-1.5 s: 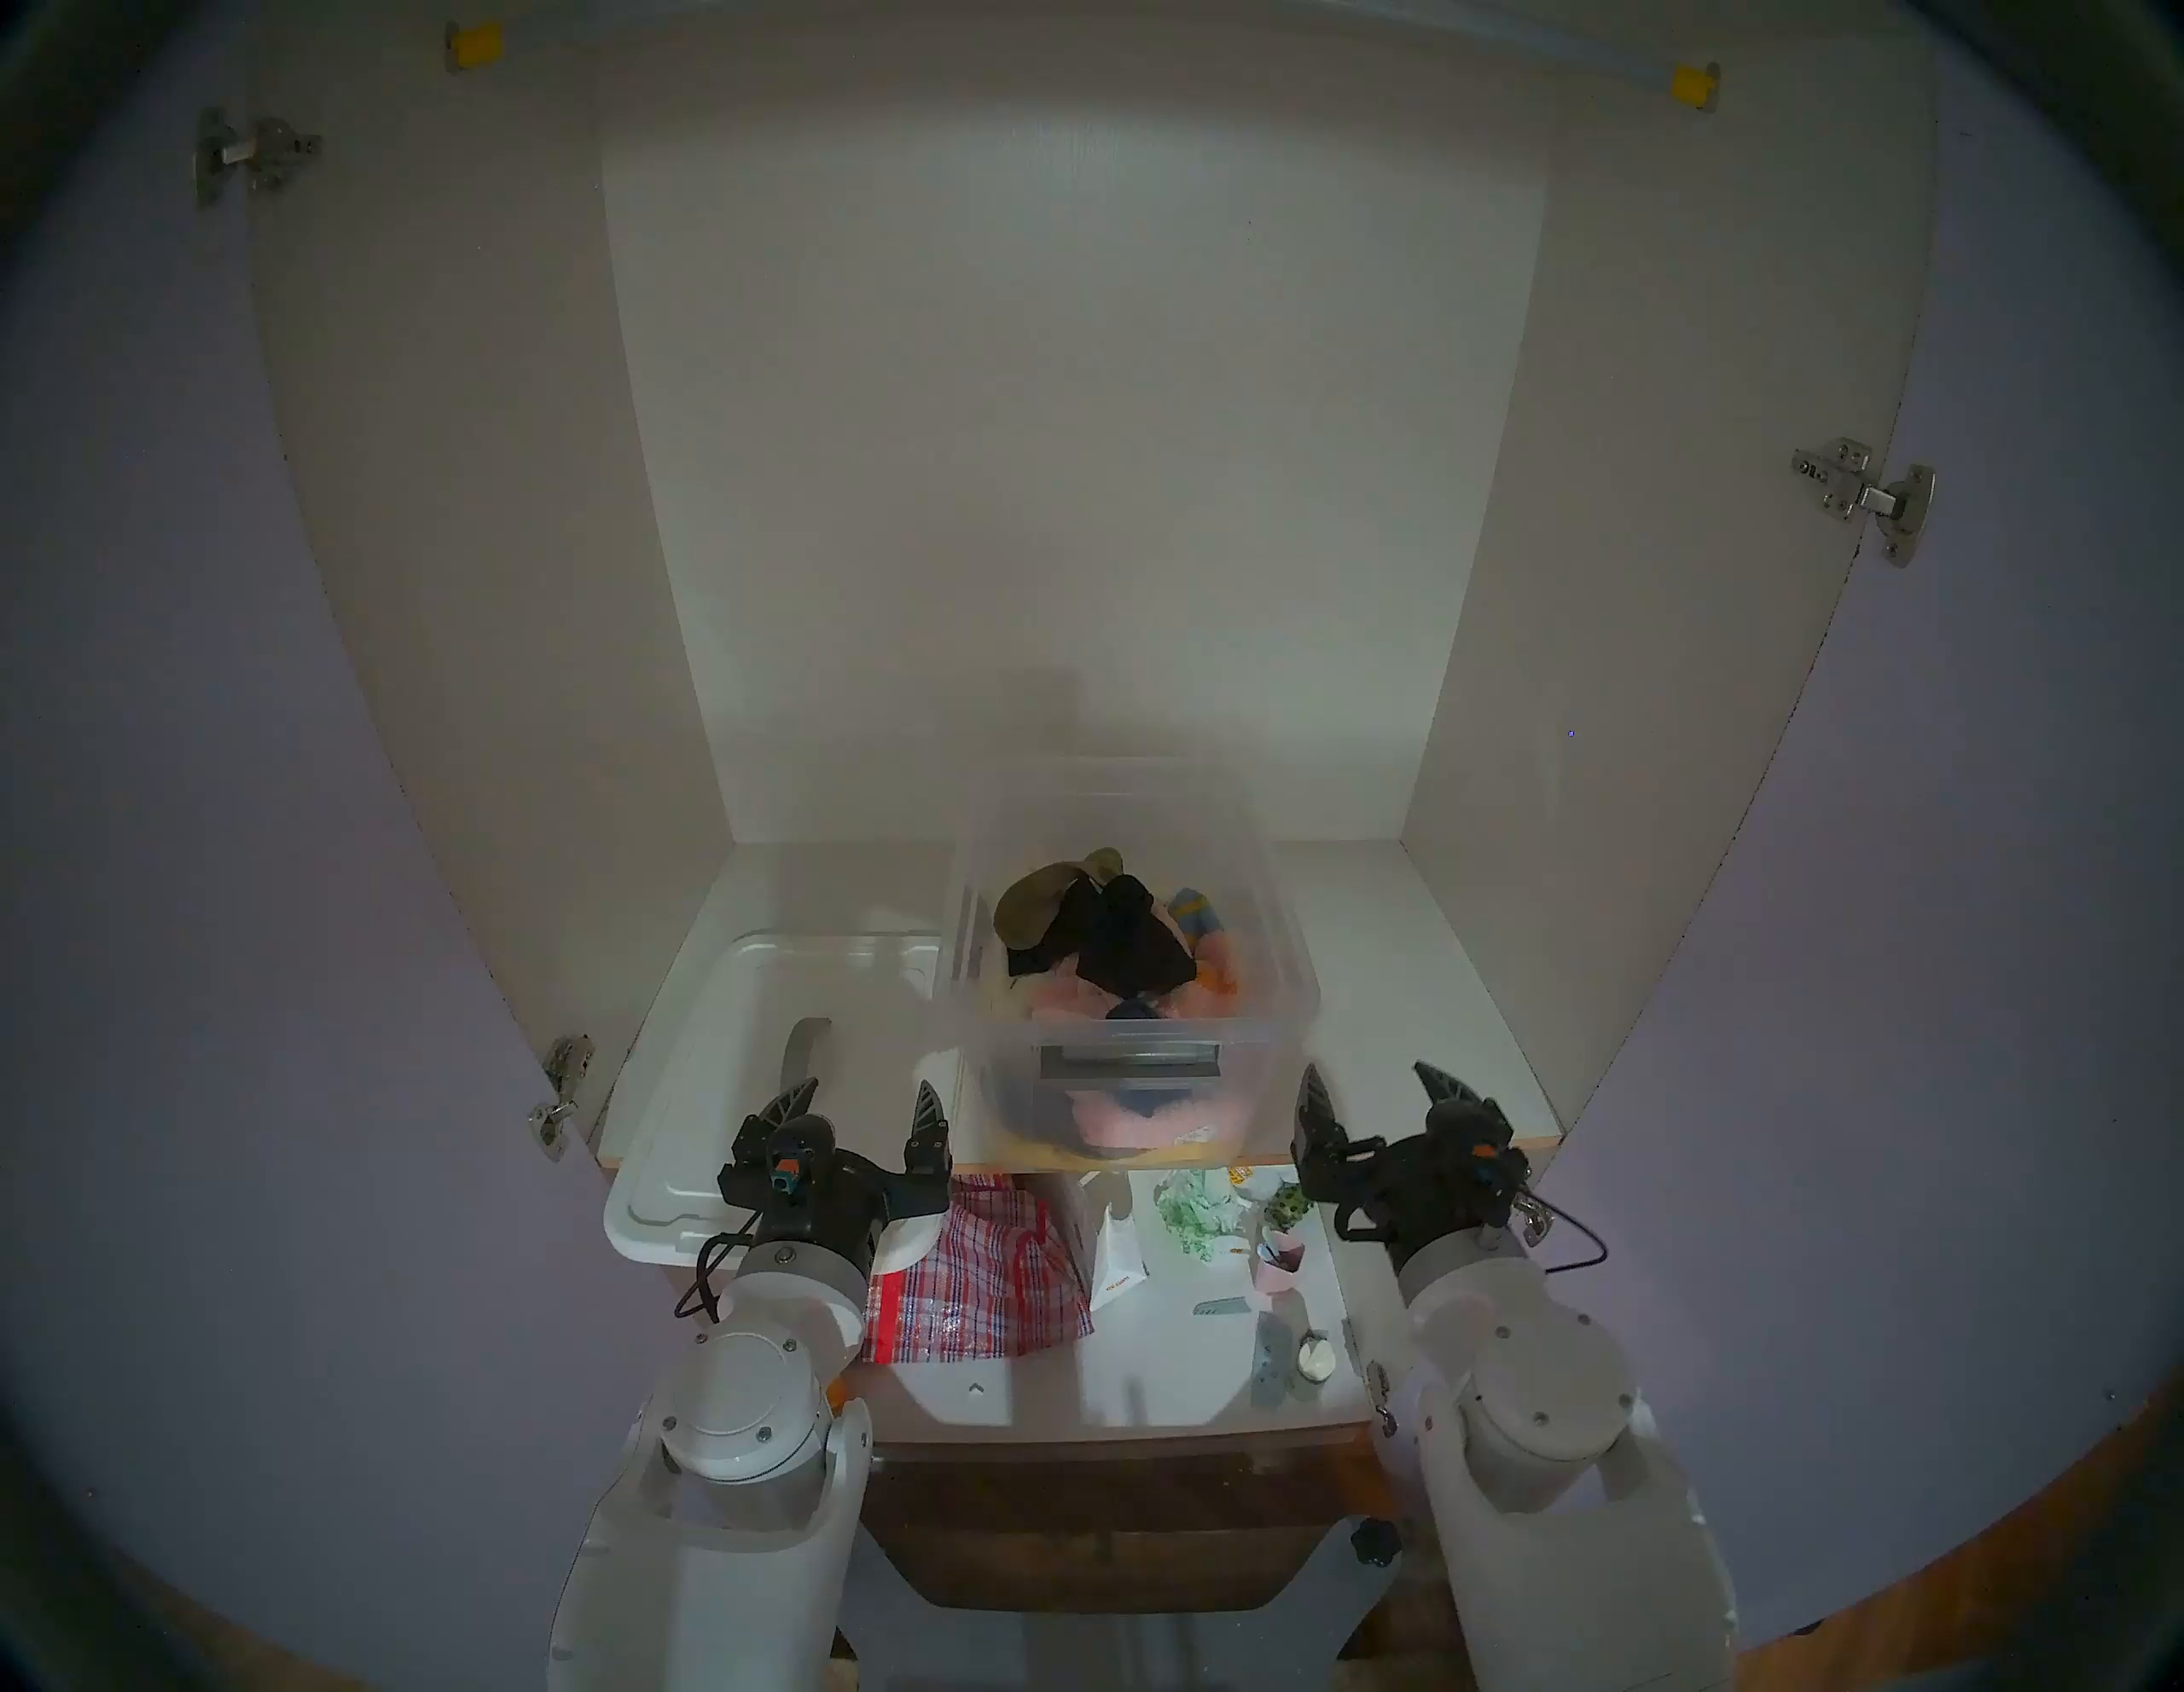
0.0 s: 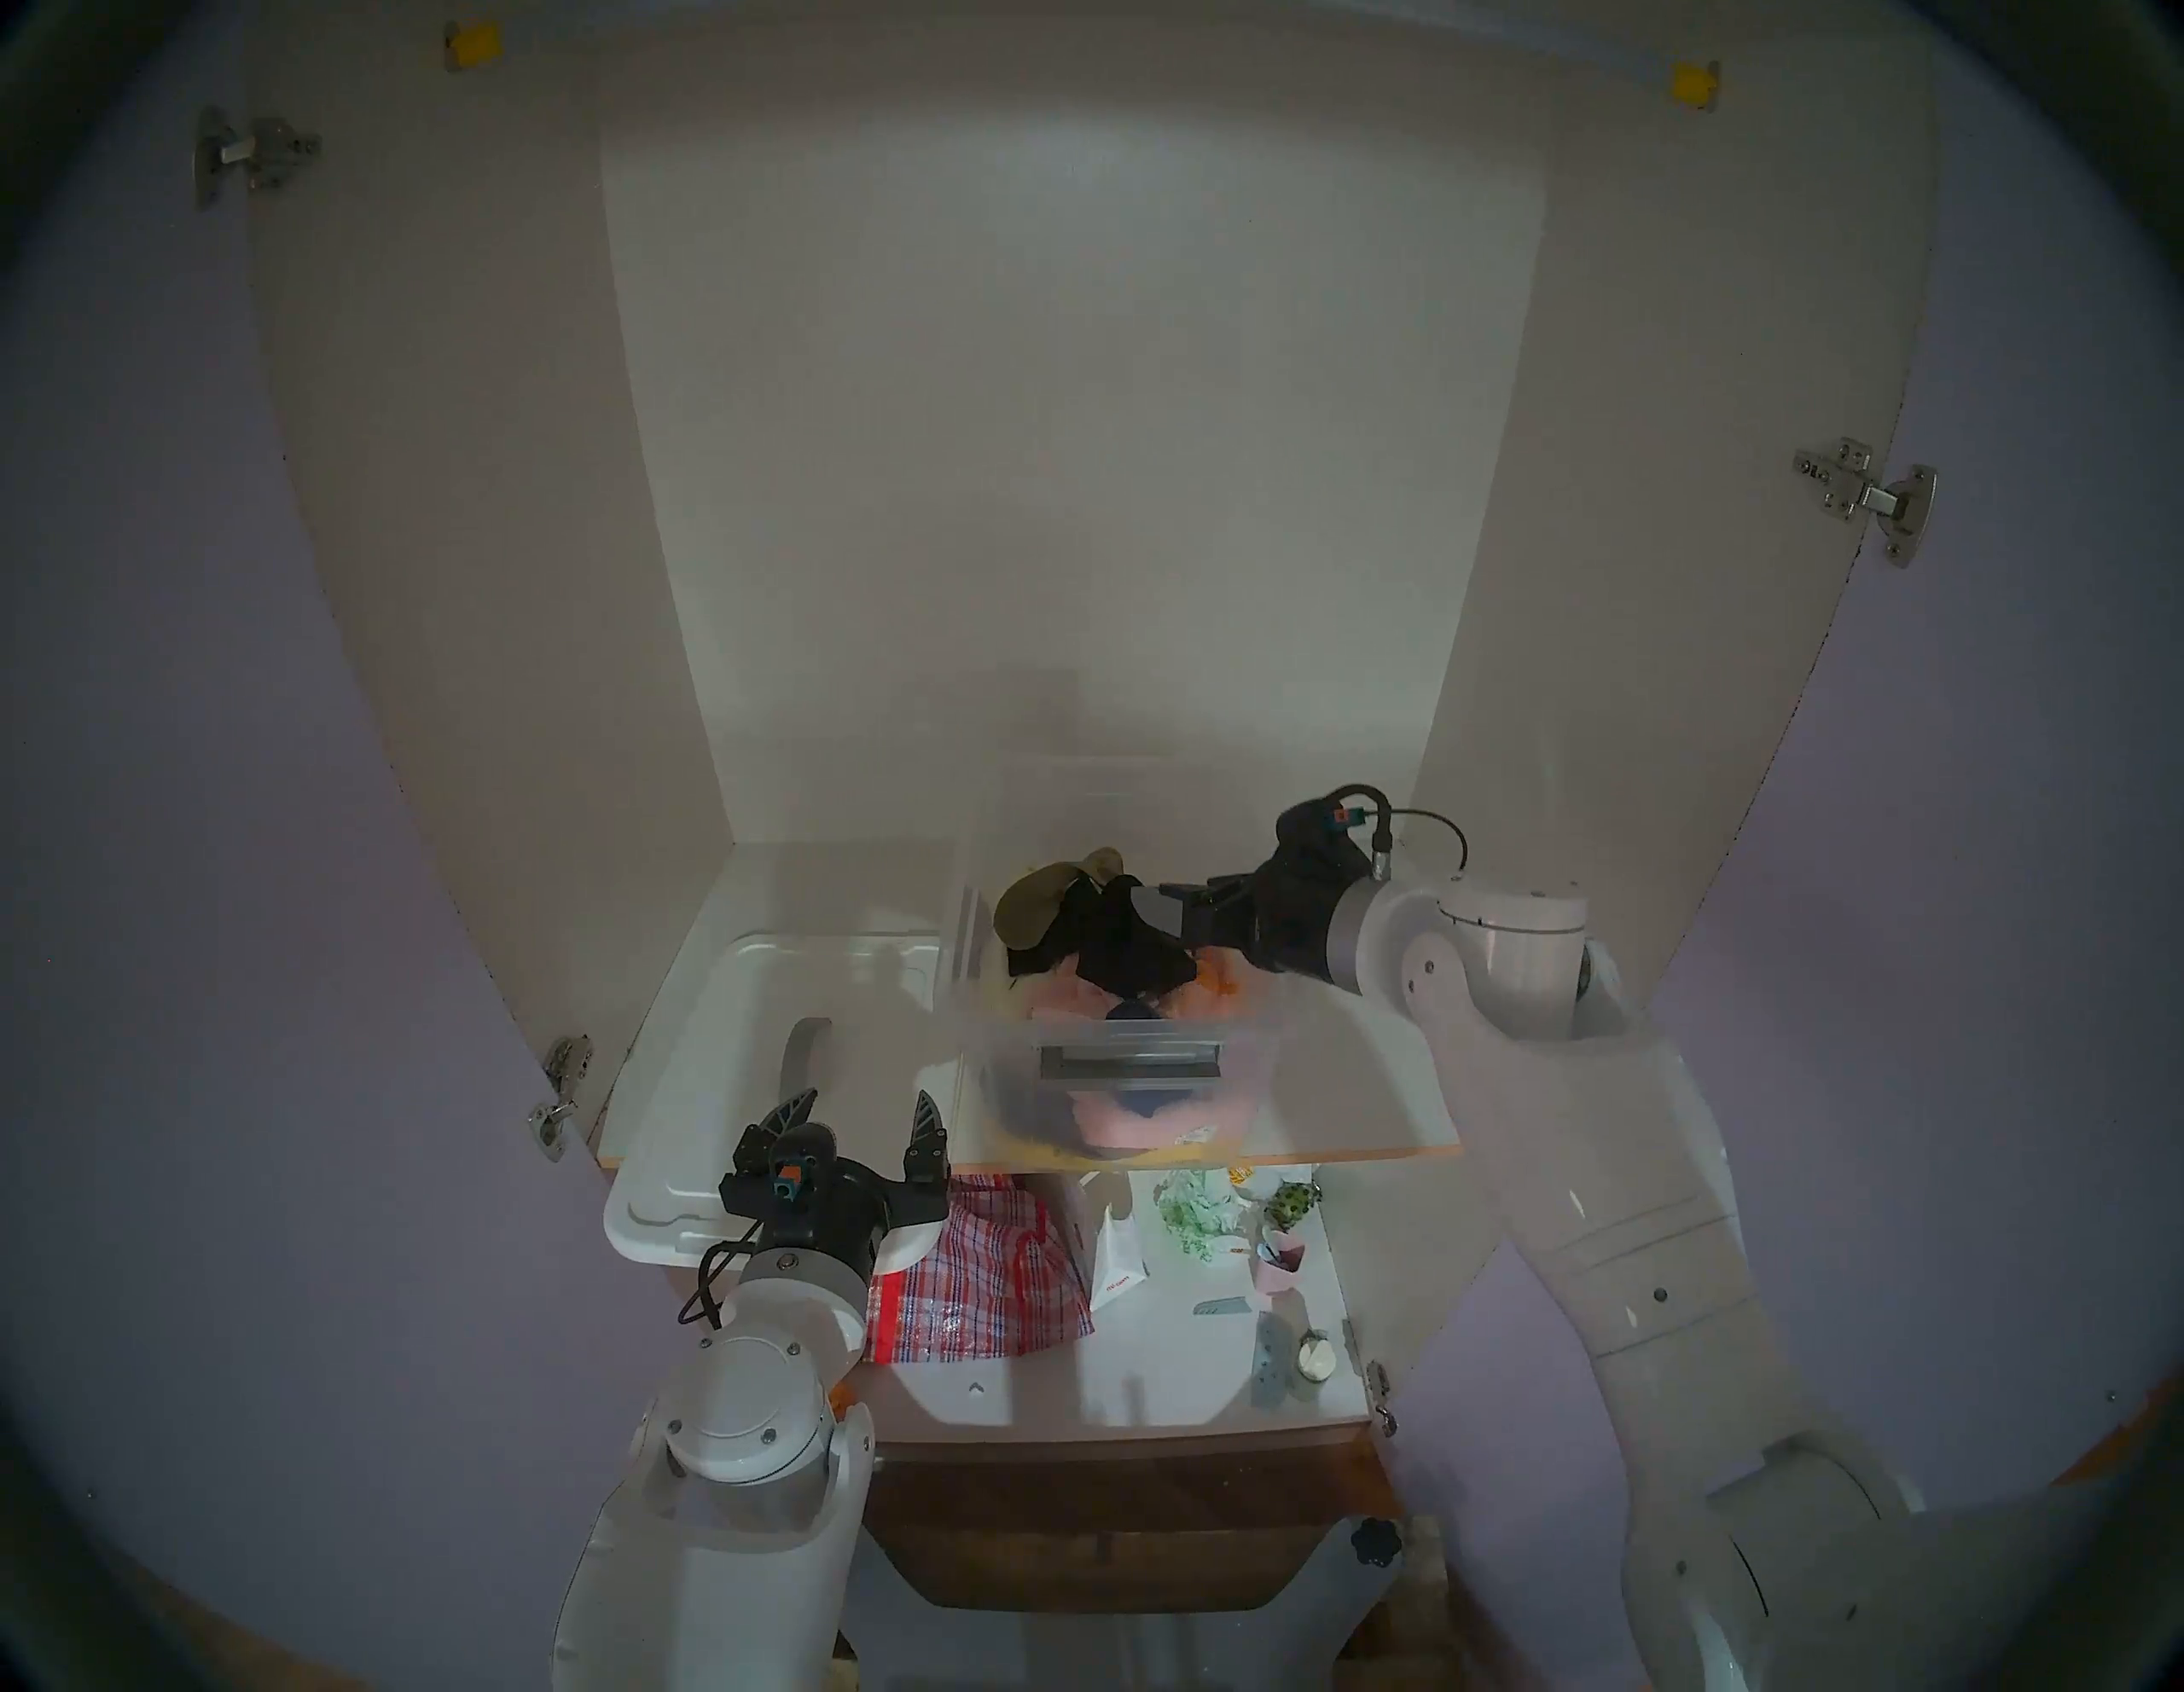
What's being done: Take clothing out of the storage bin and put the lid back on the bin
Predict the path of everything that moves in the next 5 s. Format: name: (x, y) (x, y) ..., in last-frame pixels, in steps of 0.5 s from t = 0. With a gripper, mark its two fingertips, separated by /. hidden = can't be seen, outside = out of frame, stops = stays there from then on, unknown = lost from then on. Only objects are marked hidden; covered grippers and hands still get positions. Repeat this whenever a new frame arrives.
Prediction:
robot's right gripper: (1205, 883)/(1133, 894) (1183, 912)/(1112, 934) (1199, 883)/(1133, 916) (1173, 932)/(1113, 974) (1167, 941)/(1115, 998) (1148, 972)/(1100, 1027) (1157, 981)/(1108, 1032) (1161, 1005)/(1121, 1064) (1185, 1031)/(1179, 1049) (1197, 1008)/(1196, 1011) (1170, 1041)/(1169, 1044)

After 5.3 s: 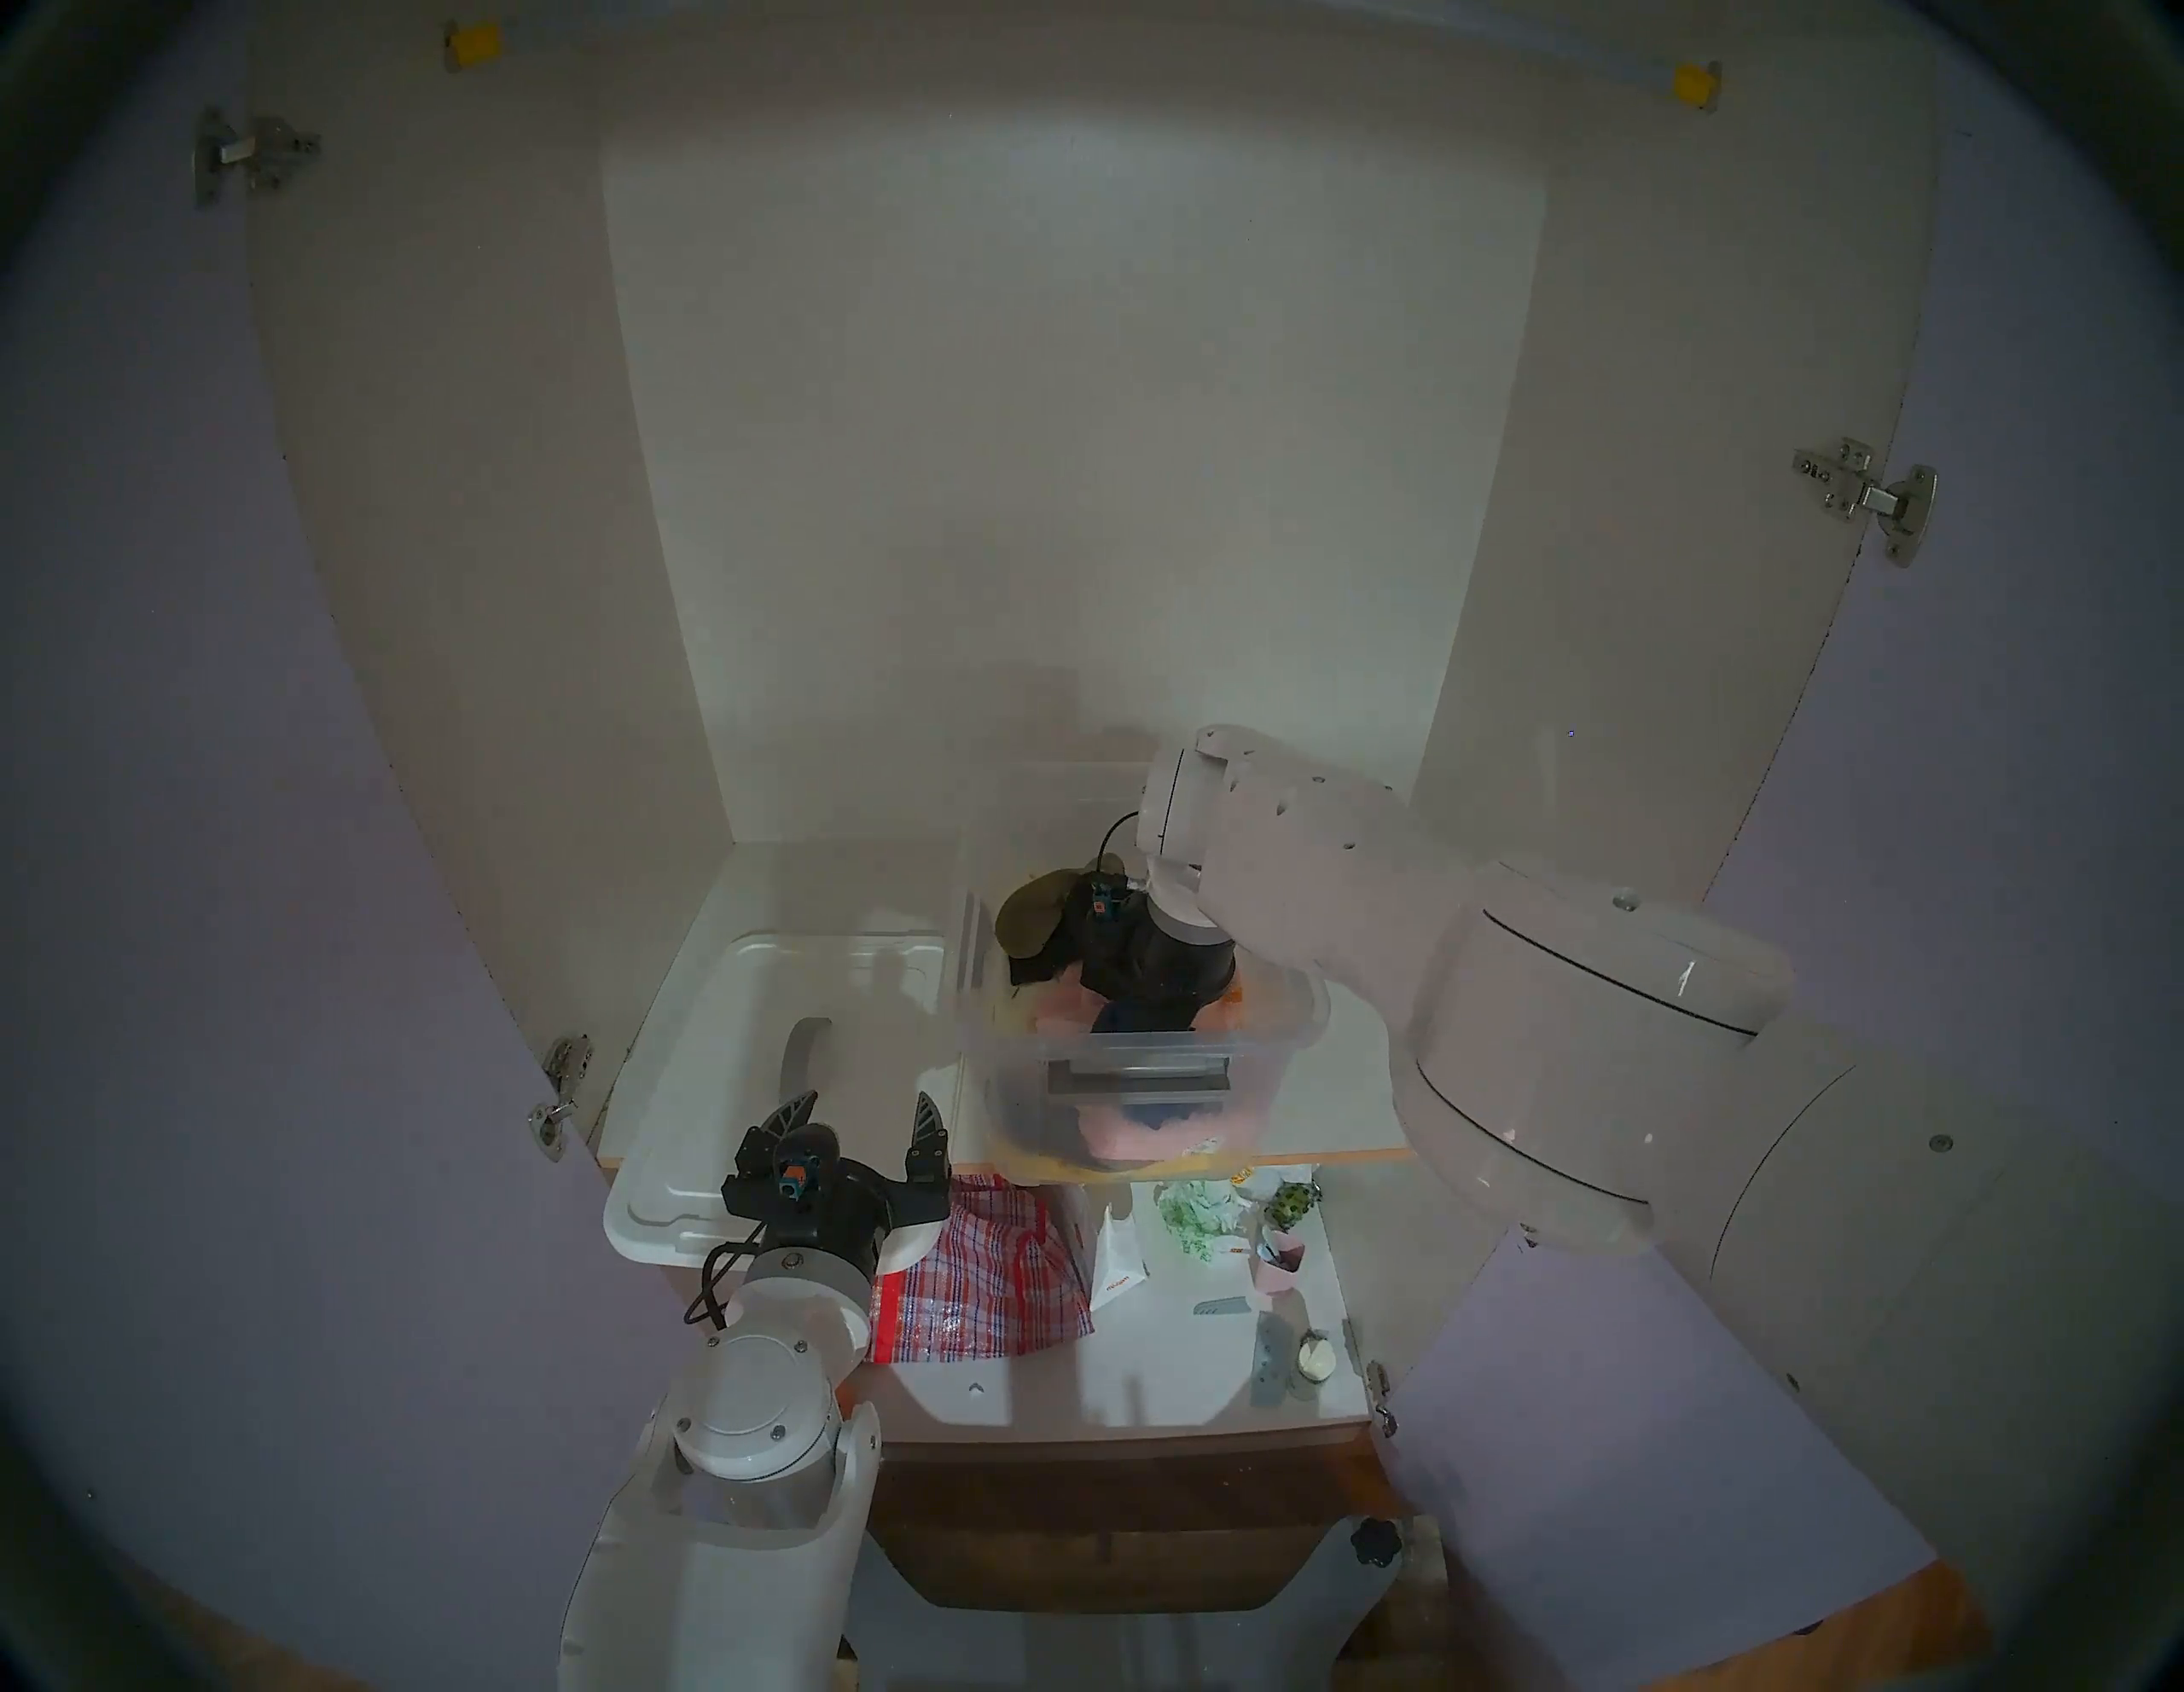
navy blue sock: (1140, 1023) (1142, 1023) (1150, 1004) (1174, 960) (1243, 866) (1313, 771) (1371, 738) (1388, 877) (1384, 952) (1379, 1003) (1379, 1003)
navy striped sock: (1153, 1095) (1153, 1095) (1159, 1066) (1181, 1010) (1248, 924) (1315, 839) (1366, 822) (1358, 976) stops
robot's right gripper: (1173, 1007)/(1158, 1078) (1164, 1014)/(1145, 1082) (1154, 1068)/(1151, 1078) (1142, 934)/(1140, 936) (1115, 811)/(1113, 812) (1259, 668)/(1256, 669) (1378, 721)/(1375, 721) (1392, 868)/(1390, 868) (1452, 905)/(1380, 908) (1430, 903)/(1358, 903) (1428, 902)/(1357, 902)

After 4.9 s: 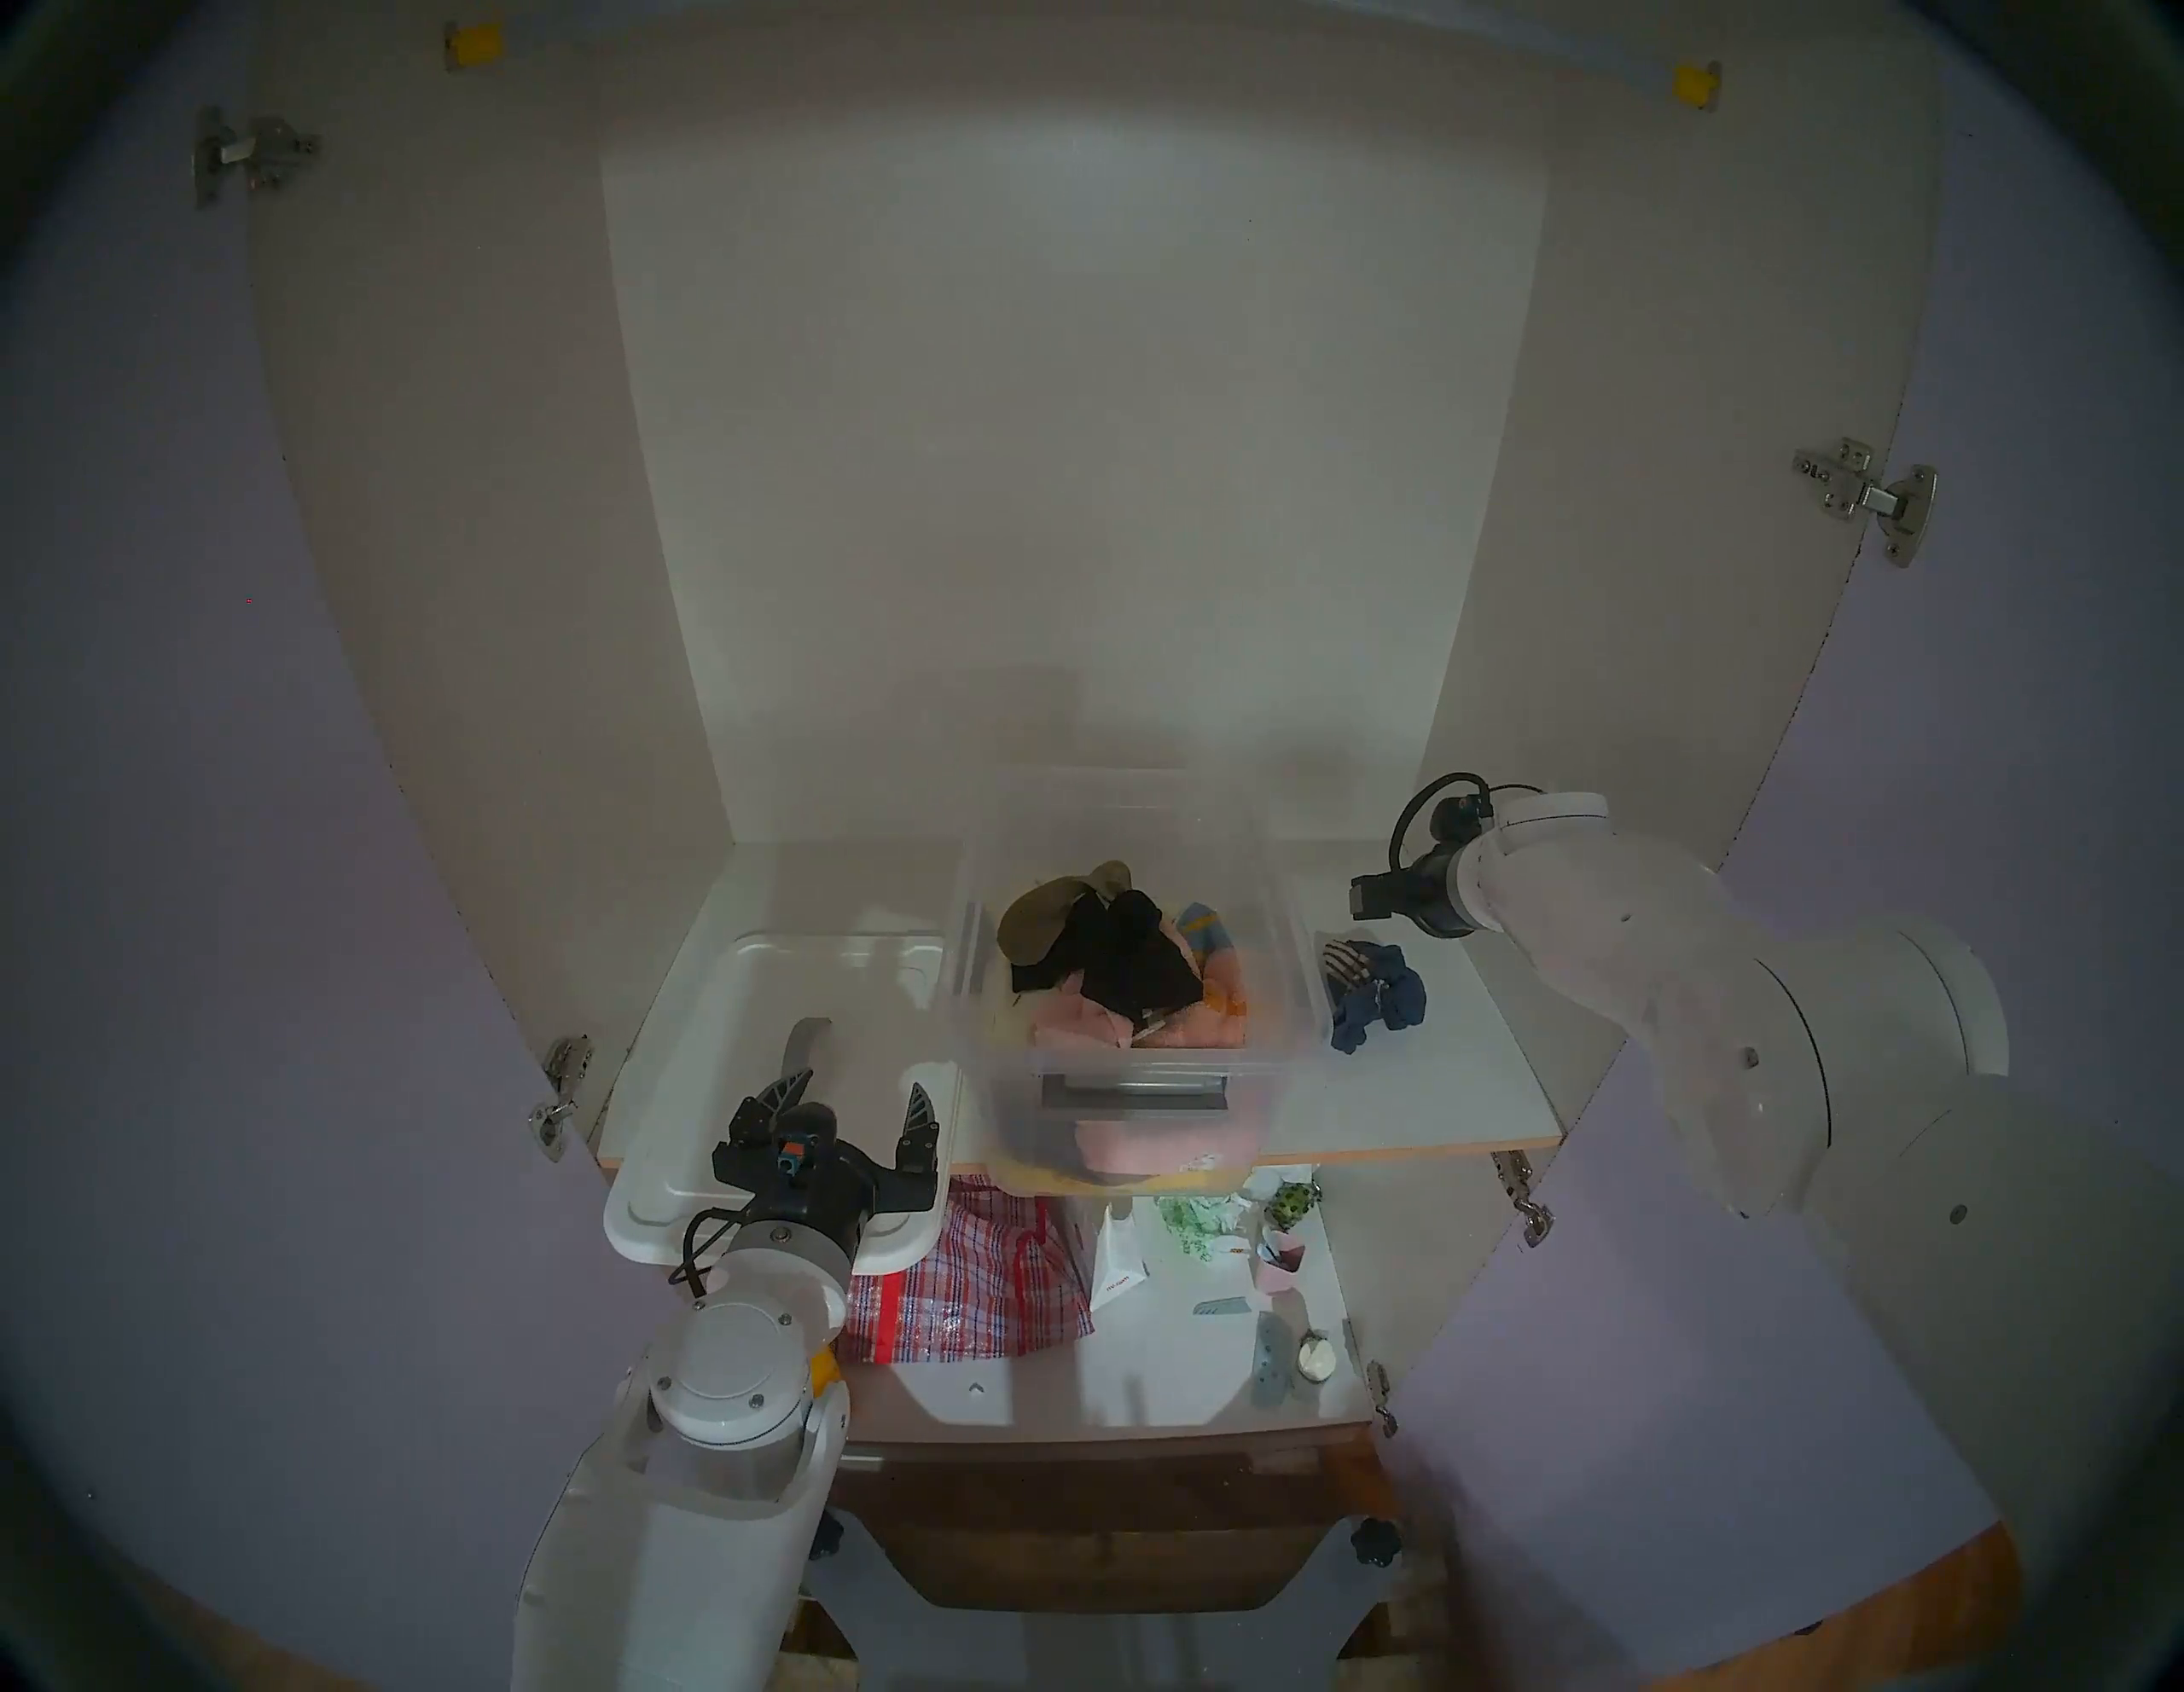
white lid with gray handle: (785, 1088) (785, 1088) (785, 1088) (785, 1088) (785, 1088) (785, 1088) (785, 1088) (790, 1082) (795, 1075) (792, 1039) (776, 958)
robot's left gripper: (812, 1076)/(914, 1088) (822, 1075)/(921, 1092) (839, 1077)/(940, 1085) (807, 1084)/(909, 1087) (808, 1093)/(901, 1097) (762, 1058)/(851, 1053) (757, 1081)/(842, 1076) (756, 1073)/(841, 1073) (769, 1087)/(845, 1089) (788, 1034)/(799, 1034) (760, 923)/(772, 922)
robot's right gripper: (1428, 902)/(1357, 902) (1428, 902)/(1356, 902) (1427, 902)/(1356, 902) (1416, 842)/(1347, 851) (1422, 813)/(1347, 810) stops

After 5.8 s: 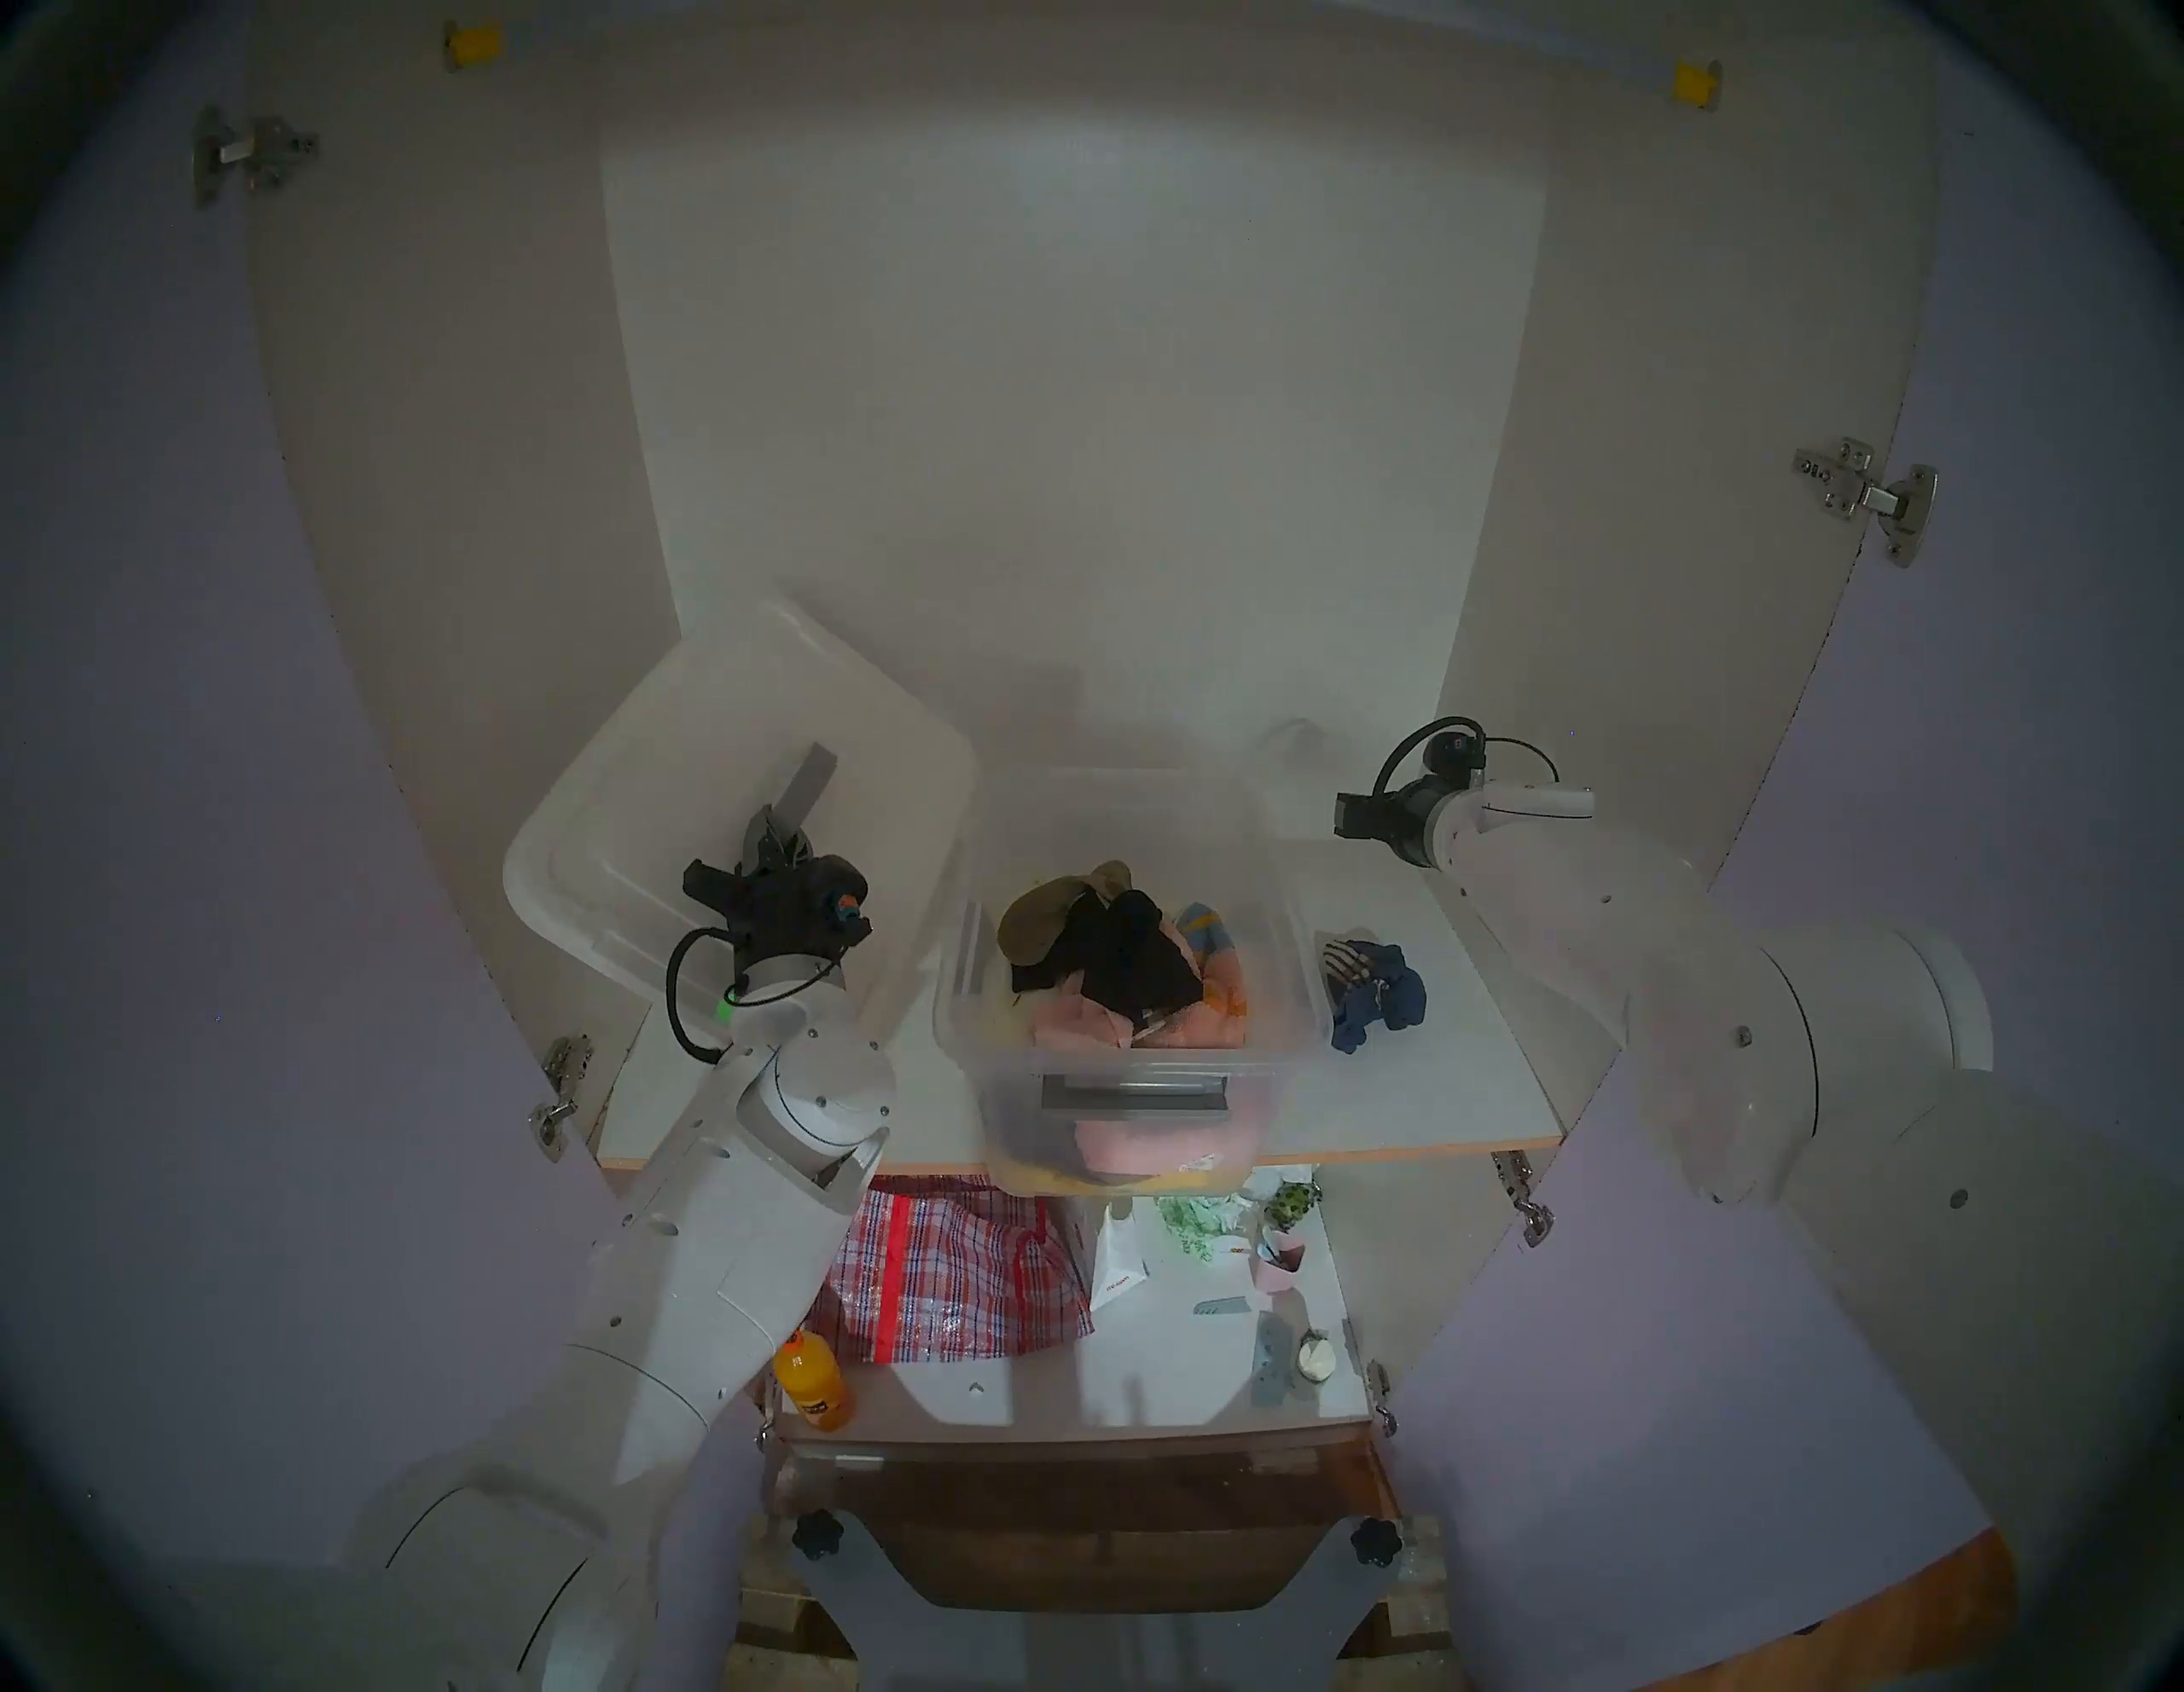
white lid with gray handle: (751, 829) (808, 744) (860, 830) (948, 856) (1027, 853) (1050, 881) (1101, 925) (1106, 912) (1110, 900) (1117, 908) (1121, 915)
robot's left gripper: (765, 806)/(776, 810) (768, 686)/(778, 689) (834, 819)/(843, 820) (919, 788)/(929, 789) (984, 831)/(993, 833) (1053, 835)/(1062, 835) (1104, 910)/(1112, 909) (1063, 839)/(1070, 839) (1104, 890)/(1110, 890) (1110, 895)/(1117, 893) (1075, 893)/(1135, 881)

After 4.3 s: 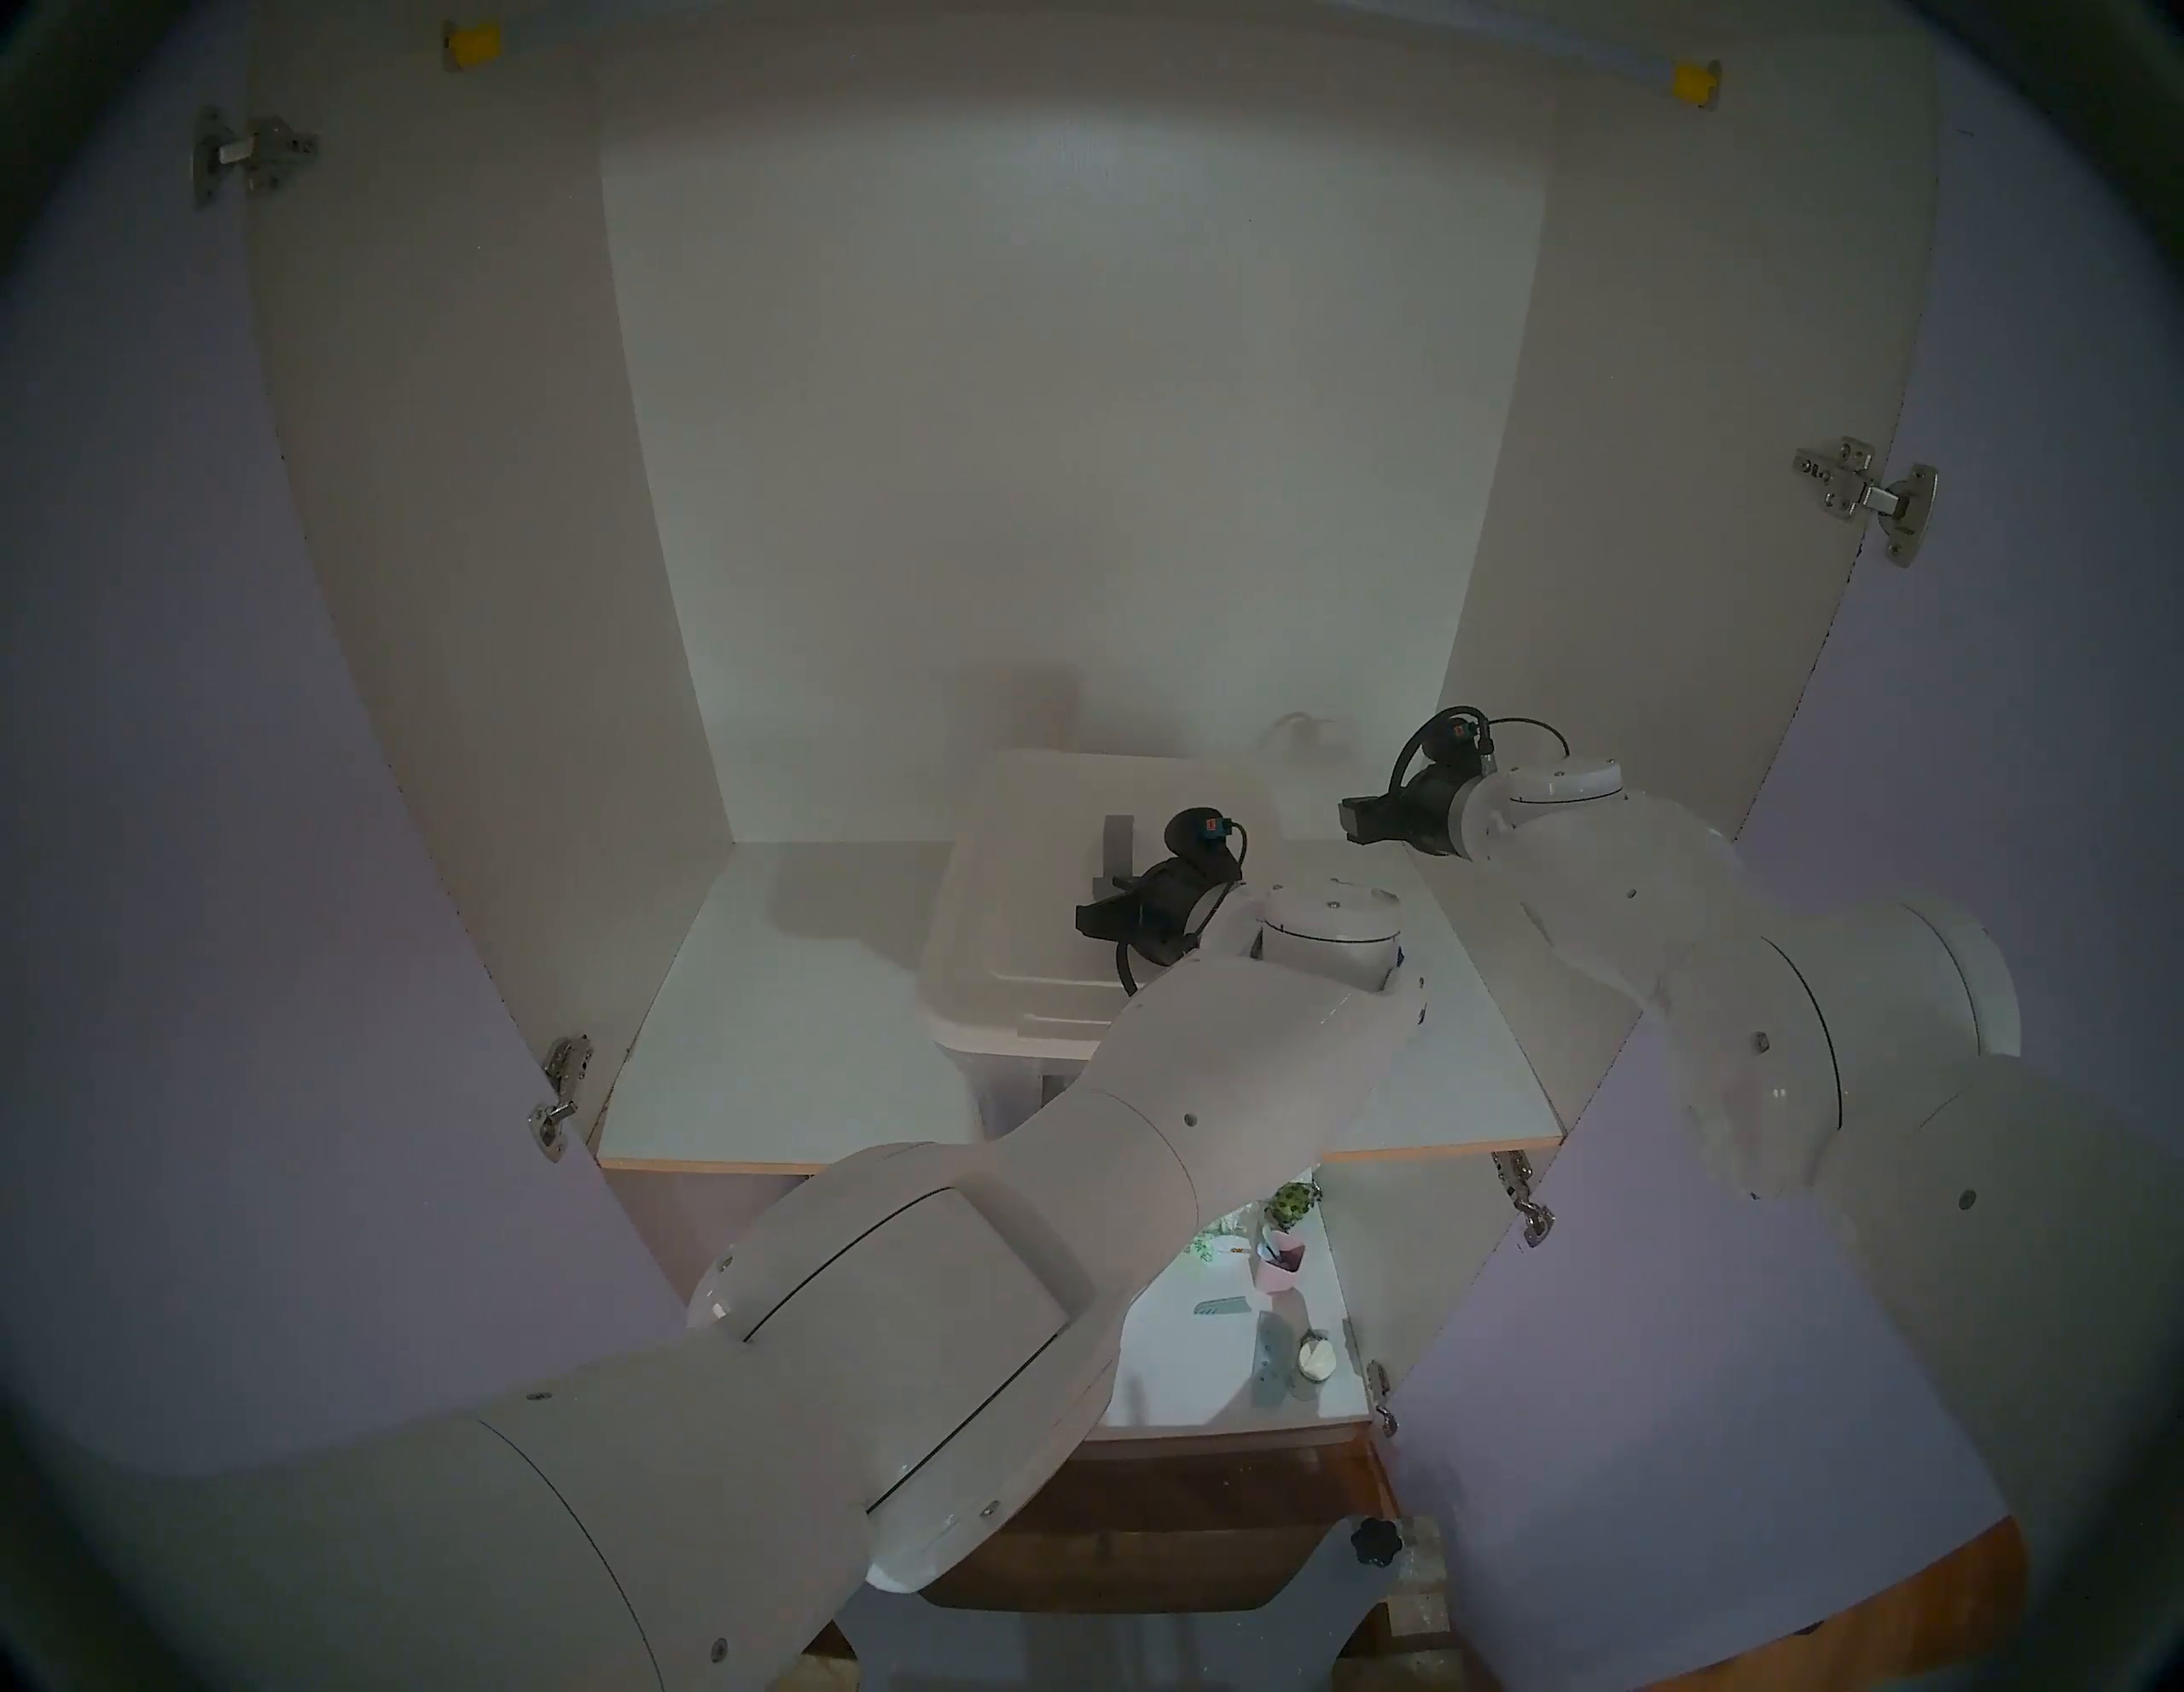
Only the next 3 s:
robot's left gripper: (1103, 885)/(1109, 885) (1105, 901)/(1111, 900) (1093, 822)/(1178, 809) (1000, 742)/(1094, 726) (750, 796)/(849, 773) (753, 769)/(861, 763) (792, 761)/(891, 779)

